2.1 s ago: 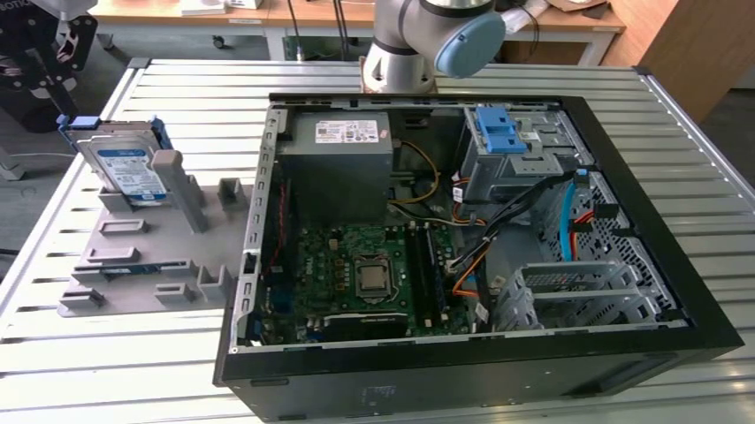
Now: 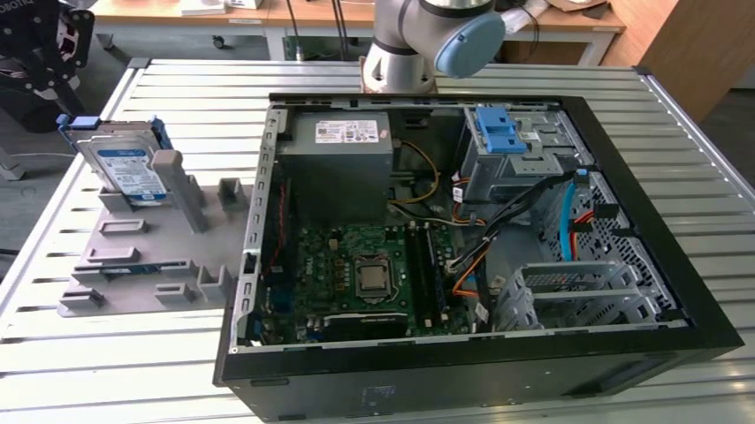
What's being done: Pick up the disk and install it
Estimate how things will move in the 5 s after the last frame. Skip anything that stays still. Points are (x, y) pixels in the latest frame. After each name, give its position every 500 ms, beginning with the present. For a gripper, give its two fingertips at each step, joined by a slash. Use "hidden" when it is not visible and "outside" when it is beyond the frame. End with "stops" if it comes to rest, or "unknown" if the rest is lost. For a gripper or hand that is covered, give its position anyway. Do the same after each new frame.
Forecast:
gripper: (75, 111)/(74, 111) (75, 112)/(74, 112) (77, 110)/(77, 110) (84, 103)/(84, 103) (86, 106)/(86, 106) (88, 109)/(88, 110) (88, 112)/(88, 112) (79, 114)/(78, 114) (79, 114)/(79, 115) (80, 112)/(74, 119) (84, 108)/(70, 126)

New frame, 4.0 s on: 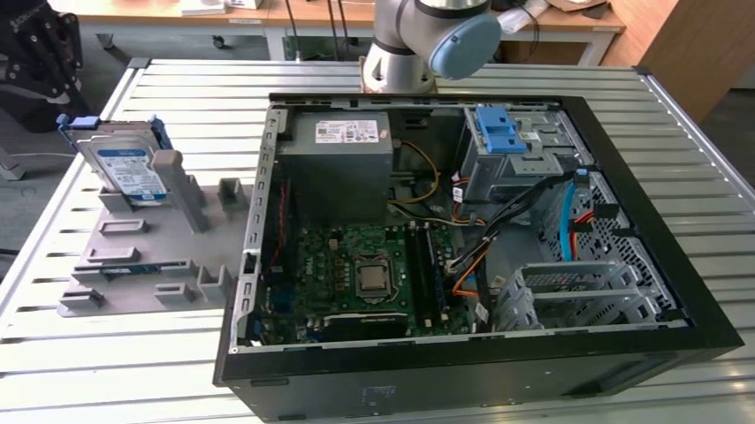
gripper: (79, 114)/(79, 115) (80, 112)/(74, 119) (84, 108)/(70, 126) (91, 106)/(71, 134) (92, 110)/(71, 139) (92, 116)/(71, 145) (95, 120)/(75, 148) stops

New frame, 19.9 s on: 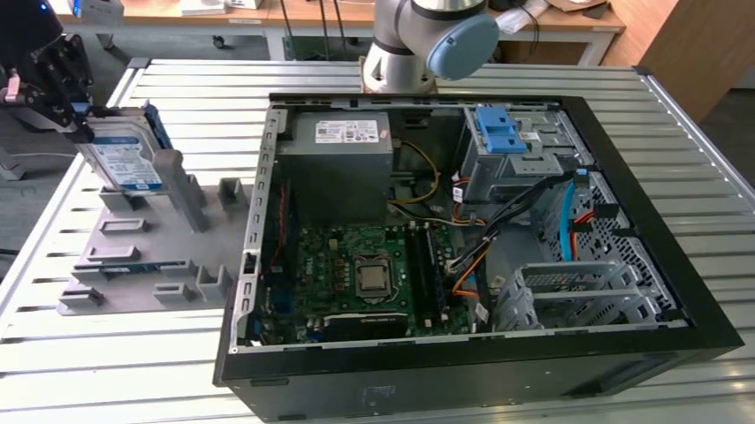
hard drive in blue caddy: (117, 147) (117, 147) (116, 146) (116, 145) (114, 144) (114, 141) (113, 139) (112, 138) (111, 136) stops
gripper: (92, 127)/(83, 141) (92, 127)/(83, 141) (91, 127)/(83, 141) (91, 126)/(82, 140) (89, 123)/(81, 138) (88, 121)/(79, 135) (86, 119)/(78, 133) (85, 117)/(77, 132) (84, 115)/(75, 130) stops

